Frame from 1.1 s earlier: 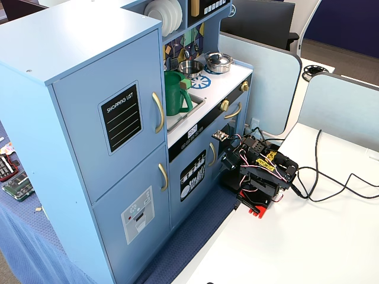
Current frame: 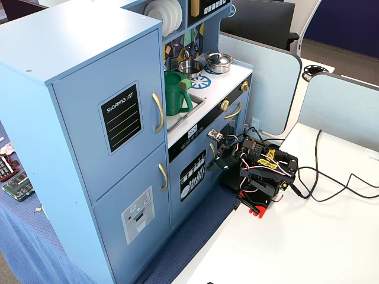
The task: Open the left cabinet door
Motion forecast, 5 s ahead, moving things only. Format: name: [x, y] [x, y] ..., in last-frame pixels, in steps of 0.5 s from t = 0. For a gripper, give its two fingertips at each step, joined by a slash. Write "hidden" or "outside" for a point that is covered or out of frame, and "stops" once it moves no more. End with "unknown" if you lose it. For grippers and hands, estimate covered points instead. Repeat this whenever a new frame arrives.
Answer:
blue cabinet door with shopping list: [117, 112] [117, 112] [117, 112] [120, 114] [127, 119] [127, 119] [127, 119] [138, 132] stops
black robot gripper: [209, 163]/[209, 169] [175, 141]/[175, 150] [161, 121]/[161, 133] [163, 120]/[163, 132] [180, 132]/[182, 145] [195, 118]/[194, 127] [181, 118]/[180, 130] [188, 139]/[190, 151] [181, 129]/[181, 140] [196, 141]/[196, 151] [210, 153]/[212, 162]

